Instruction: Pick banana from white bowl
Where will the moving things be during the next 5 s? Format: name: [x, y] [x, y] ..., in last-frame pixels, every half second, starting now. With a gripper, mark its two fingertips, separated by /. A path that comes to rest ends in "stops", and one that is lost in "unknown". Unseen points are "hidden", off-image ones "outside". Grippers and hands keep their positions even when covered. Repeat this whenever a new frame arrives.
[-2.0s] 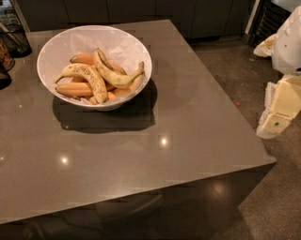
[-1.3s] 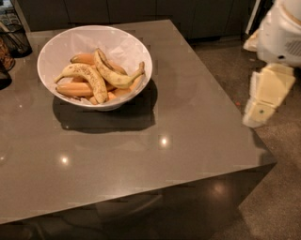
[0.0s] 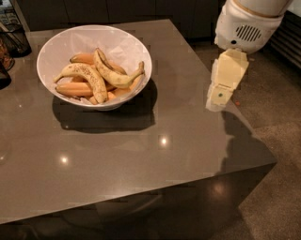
robot gripper: [214, 109]/[216, 41] [191, 103]/[196, 40] [179, 100]/[184, 39] [153, 96]/[156, 38] [131, 90]/[133, 35] [121, 87]/[125, 34] [113, 87]/[120, 34] [103, 93]/[115, 38] [98, 97]/[114, 45] [106, 94]/[130, 54] [114, 91]/[136, 57]

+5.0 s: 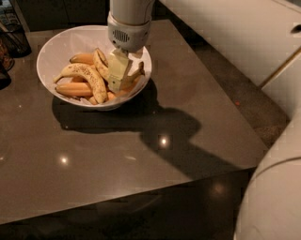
yellow banana with long stem: [116, 74] [115, 73] [114, 72] [113, 68] [114, 61] [114, 56] [112, 55] [104, 50] [95, 45] [92, 47] [101, 60]
curved brown-speckled banana: [86, 79] [86, 79] [85, 78] [85, 78] [90, 80] [95, 85] [98, 91] [99, 95] [99, 99] [100, 102] [100, 102]
orange-tinted banana: [85, 89] [85, 89] [84, 90] [85, 89] [91, 87] [97, 87] [103, 91] [104, 92] [106, 93] stops
robot gripper: [114, 91]/[136, 57] [116, 89]/[130, 66] [115, 89]/[124, 72] [116, 86]/[123, 70] [120, 80]/[127, 64] [124, 76]/[131, 59] [124, 75]/[130, 59] [117, 71]/[125, 54] [111, 67]/[119, 50] [110, 70]/[118, 52] [119, 86]/[127, 67]

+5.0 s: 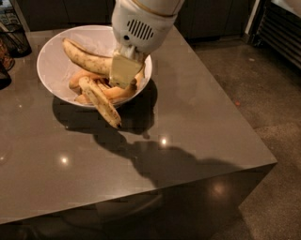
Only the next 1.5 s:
yellow banana with long stem: [101, 60] [102, 63] [105, 78] [107, 92]
robot gripper: [119, 86]/[127, 67] [120, 89]/[128, 70] [123, 106]/[131, 85] [125, 122]/[134, 99]

